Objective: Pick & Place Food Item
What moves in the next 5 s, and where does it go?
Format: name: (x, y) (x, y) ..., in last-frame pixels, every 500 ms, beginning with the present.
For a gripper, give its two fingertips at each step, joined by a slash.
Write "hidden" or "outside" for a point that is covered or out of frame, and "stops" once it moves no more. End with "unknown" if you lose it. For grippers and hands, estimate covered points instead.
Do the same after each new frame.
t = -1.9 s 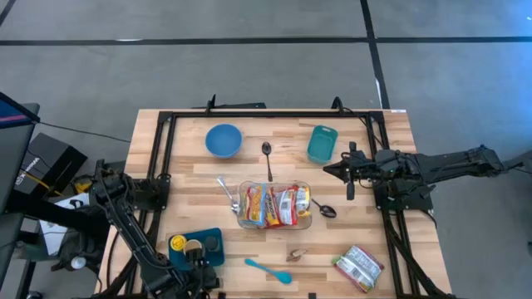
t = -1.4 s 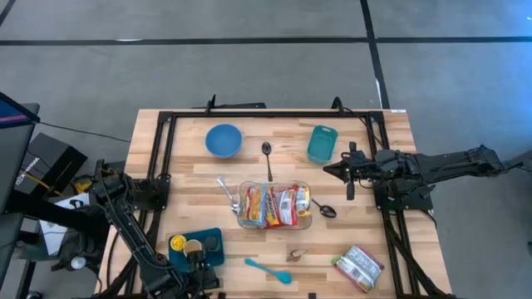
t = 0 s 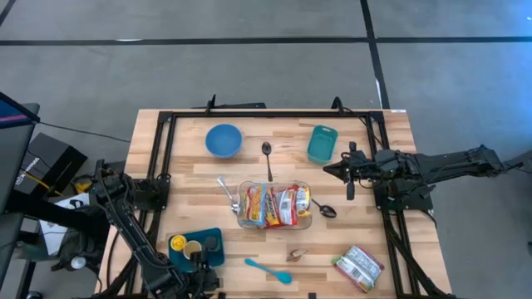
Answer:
small dark bottle: (210, 282) (210, 282) (210, 282) (210, 282) (210, 282) (210, 282) (211, 280) (213, 277) (214, 274) (213, 263) (212, 256)
robot's left gripper: (214, 274)/(212, 294) (213, 275)/(212, 294) (213, 279)/(212, 290) (213, 279)/(212, 289) (213, 279)/(212, 289) (213, 280)/(212, 289) (213, 280)/(212, 289) (215, 279)/(213, 288) (213, 269)/(212, 279) (214, 256)/(214, 266) (213, 252)/(213, 261)

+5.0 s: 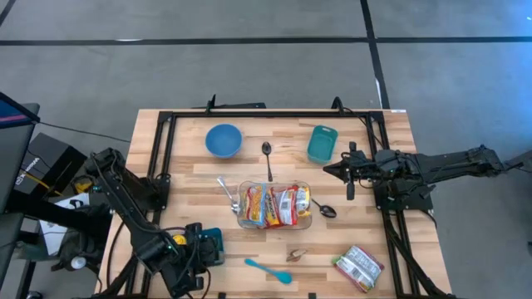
robot's left gripper: (213, 252)/(213, 261) (213, 252)/(213, 260) (212, 252)/(213, 260) (212, 253)/(213, 262) (212, 253)/(213, 262) (212, 254)/(213, 262) (212, 254)/(213, 263) (212, 253)/(213, 264) (212, 251)/(213, 262) (232, 234)/(233, 244) (251, 192)/(254, 201)

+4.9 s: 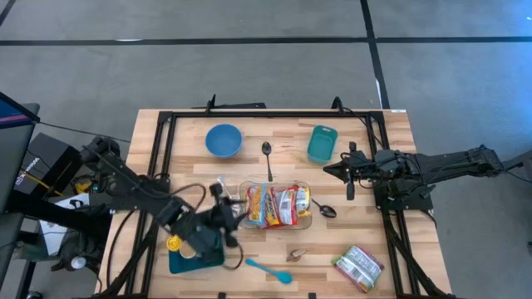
robot's left gripper: (250, 201)/(252, 210) (237, 175)/(239, 182) (232, 169)/(233, 174) (243, 186)/(243, 192) (250, 206)/(249, 212) stops
robot's right gripper: (323, 169)/(323, 169) (323, 169)/(324, 169) (323, 169)/(324, 169) (323, 169)/(324, 169) (323, 166)/(323, 165) (320, 197)/(320, 197) (312, 222)/(312, 222) (310, 239)/(310, 239) (308, 245)/(308, 242) (310, 248)/(308, 239) (309, 251)/(307, 243)

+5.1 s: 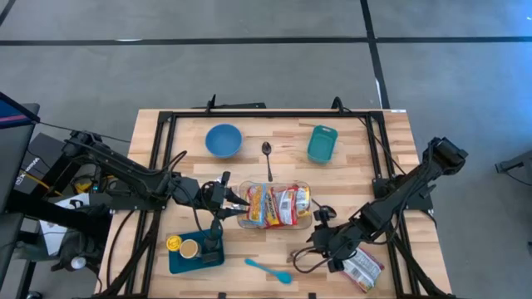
orange snack pouch: (296, 255) (296, 255) (296, 255) (296, 255) (296, 255) (296, 255) (296, 255) (295, 255) (294, 255) (292, 256) (280, 237)
robot's right gripper: (309, 250)/(307, 242) (311, 255)/(309, 247) (313, 253)/(311, 245) (311, 254)/(309, 246) (309, 254)/(306, 245) (304, 257)/(301, 250) (304, 255)/(302, 251) (303, 253)/(303, 253) (303, 253)/(303, 253) (298, 252)/(298, 252) (282, 228)/(282, 228)

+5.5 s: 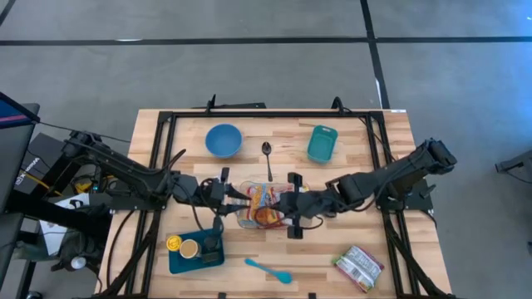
orange snack pouch: (265, 213) (263, 207) (263, 206) (262, 203) (260, 202) (258, 201) stops
robot's left gripper: (252, 199)/(252, 205) (253, 194)/(253, 200) (253, 196)/(252, 202) (252, 195)/(252, 204) (252, 195)/(252, 204) (253, 193)/(253, 203) (255, 189)/(254, 198) (257, 189)/(257, 196) stops
robot's right gripper: (271, 207)/(271, 207) (273, 203)/(273, 203) (273, 202)/(273, 202) (271, 199)/(271, 199) (272, 199)/(272, 199) (268, 195)/(268, 195) stops

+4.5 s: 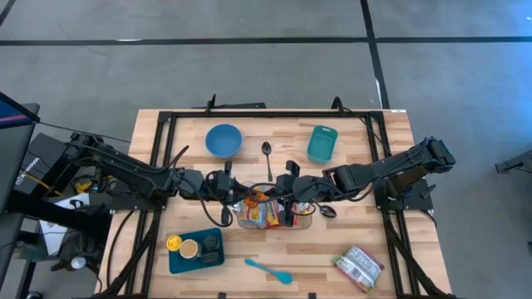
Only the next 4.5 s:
orange snack pouch: (255, 199) (255, 200) (254, 200) (254, 201) (237, 215) (221, 215) (210, 217) (205, 221) (205, 225) (205, 228)
robot's left gripper: (257, 192)/(257, 193) (257, 193)/(257, 193) (257, 193)/(257, 193) (255, 195)/(255, 195) (238, 209)/(238, 209) (222, 207)/(222, 207) (214, 210)/(214, 210) (209, 216)/(209, 216) (209, 223)/(209, 223) (209, 223)/(209, 223)
robot's right gripper: (265, 193)/(265, 193) (265, 193)/(265, 193) (265, 196)/(266, 191) (276, 197)/(277, 189) (284, 194)/(286, 187) stops

